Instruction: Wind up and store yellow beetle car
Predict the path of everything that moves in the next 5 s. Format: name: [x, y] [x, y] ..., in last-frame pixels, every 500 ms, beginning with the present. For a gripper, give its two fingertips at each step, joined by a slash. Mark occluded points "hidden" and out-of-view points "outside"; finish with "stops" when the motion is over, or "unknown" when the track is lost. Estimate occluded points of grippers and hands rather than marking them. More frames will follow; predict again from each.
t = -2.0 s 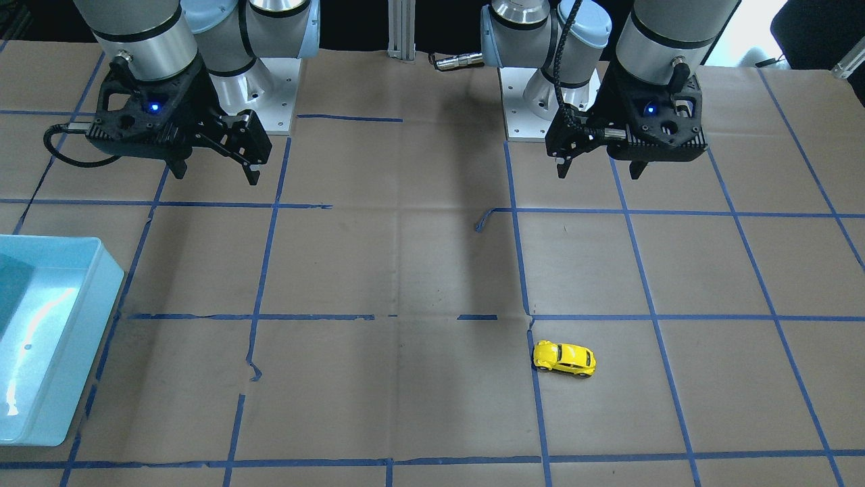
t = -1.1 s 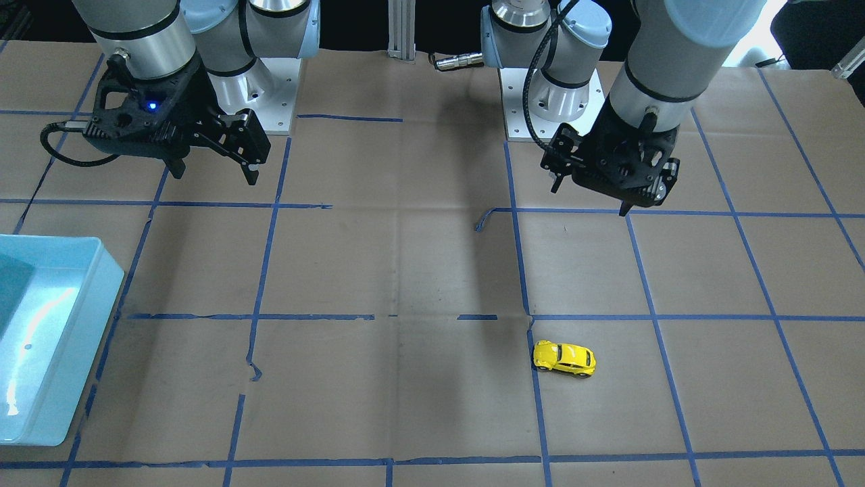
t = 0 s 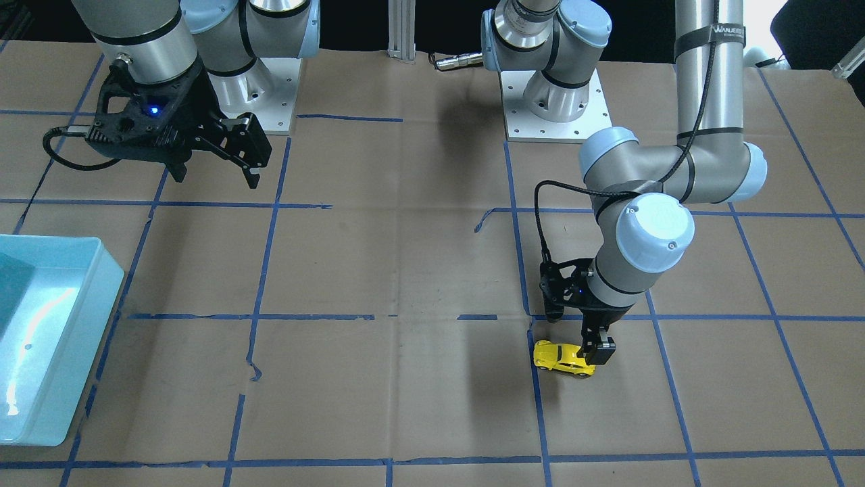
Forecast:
yellow beetle toy car: [564, 358] [564, 358] [564, 358] [564, 359] [565, 360] [565, 360] [564, 361] [564, 362] [570, 362] [579, 362] [588, 361]
robot's left gripper: [582, 353]/[574, 304] [578, 367]/[577, 321] [576, 376]/[574, 336] [573, 374]/[571, 342] [573, 370]/[571, 347] [571, 371]/[567, 348] [572, 372]/[568, 350] [572, 373]/[568, 350] [574, 373]/[570, 350] [589, 371]/[584, 349] [597, 371]/[592, 349]

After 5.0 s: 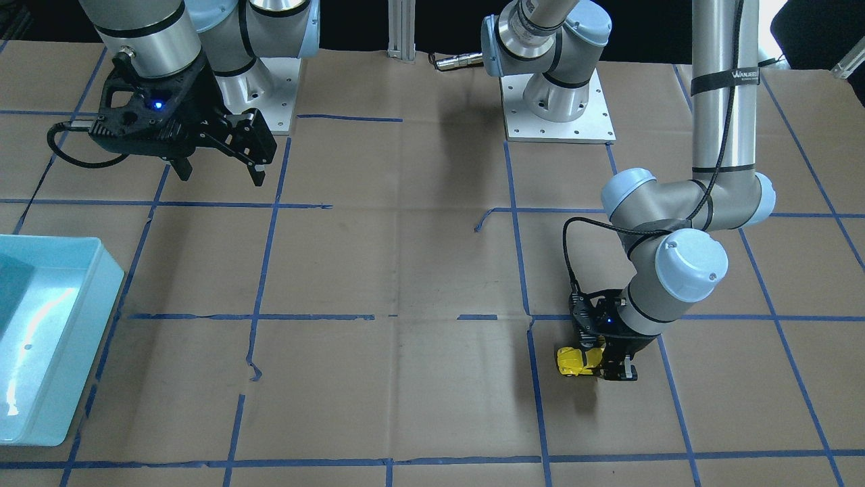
yellow beetle toy car: [588, 361] [594, 361] [601, 361] [607, 361] [613, 361] [615, 360] [594, 360] [438, 360] [282, 361] [209, 363] [161, 366]
robot's left gripper: [597, 371]/[592, 349] [606, 371]/[601, 349] [614, 371]/[609, 349] [617, 372]/[612, 350] [623, 371]/[617, 349] [626, 370]/[621, 349] [632, 377]/[620, 338] [612, 333]/[579, 285] [606, 261]/[545, 230] [611, 232]/[543, 215] [612, 227]/[544, 211]
robot's right gripper: [259, 180]/[192, 175] [259, 180]/[192, 176] [259, 180]/[193, 175] [261, 179]/[193, 174] [261, 178]/[194, 174] [261, 177]/[193, 173] [261, 176]/[192, 172] [257, 172]/[189, 167] [254, 176]/[186, 170] [249, 183]/[182, 177] [227, 197]/[157, 198]

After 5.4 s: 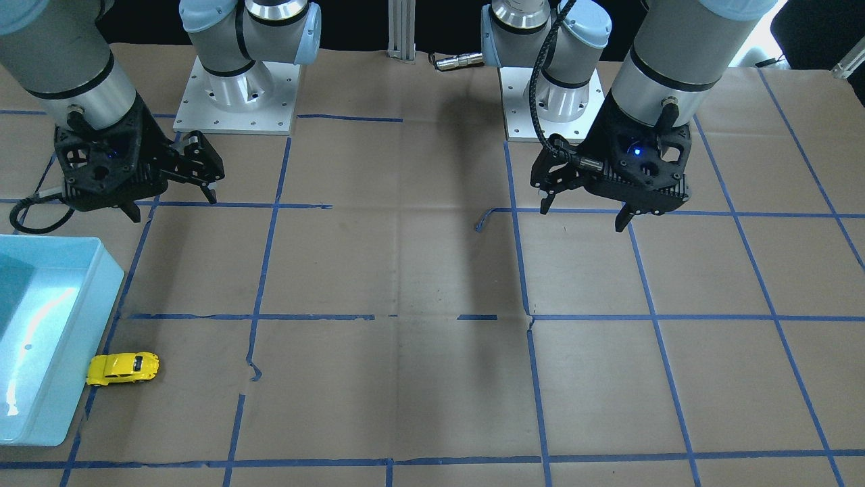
yellow beetle toy car: [123, 368] [123, 368] [123, 368] [123, 368] [123, 368] [123, 368] [123, 368] [123, 368] [123, 366] [122, 364] [107, 356]
robot's left gripper: [614, 226]/[546, 210] [615, 221]/[547, 206] [615, 216]/[547, 203] [616, 213]/[548, 201] [612, 215]/[544, 203] [609, 214]/[542, 201] [607, 216]/[540, 204] [606, 216]/[539, 203] [607, 219]/[541, 206] [606, 214]/[540, 201] [617, 197]/[549, 185]
robot's right gripper: [212, 199]/[143, 217] [192, 217]/[134, 254] [157, 251]/[111, 300] [154, 268]/[123, 322] [156, 280]/[136, 334] [147, 309]/[135, 362] [134, 328]/[125, 379] [132, 334]/[122, 384] [138, 338]/[129, 388] [137, 346]/[129, 380] [134, 340]/[123, 366]

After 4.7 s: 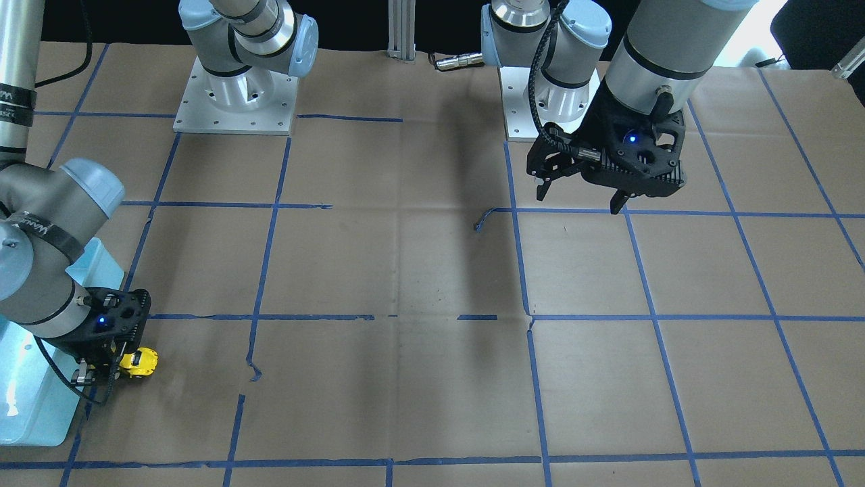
yellow beetle toy car: [122, 363] [98, 351] [65, 339] [10, 321] [1, 326] [2, 327] [7, 320] [13, 314] [24, 318] stops
robot's left gripper: [609, 209]/[542, 196] [618, 195]/[550, 184] stops
robot's right gripper: [134, 349]/[127, 374] [130, 339]/[118, 366] [72, 328]/[56, 356] [15, 307]/outside [1, 309]/outside outside outside [21, 326]/outside [31, 328]/[3, 324] [7, 332]/outside outside

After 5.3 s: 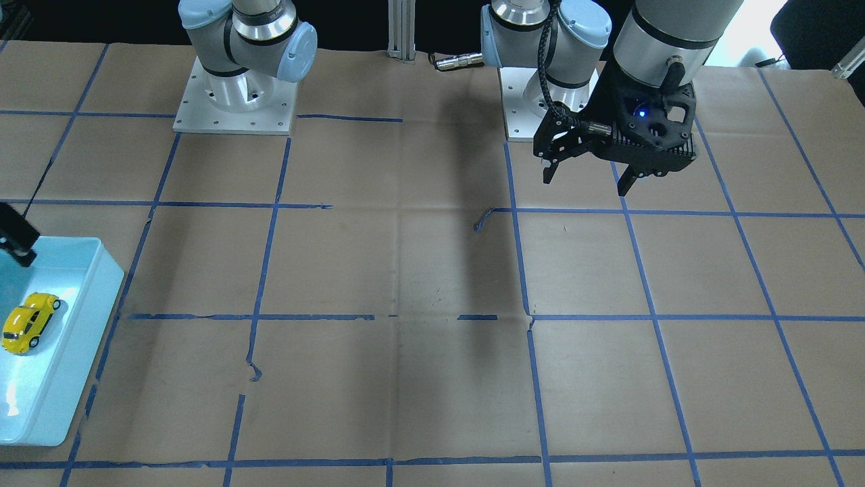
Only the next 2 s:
robot's right gripper: [30, 263]/outside [159, 207]/[86, 201] [242, 194]/[173, 193] [249, 183]/[182, 180] [246, 181]/[178, 178]

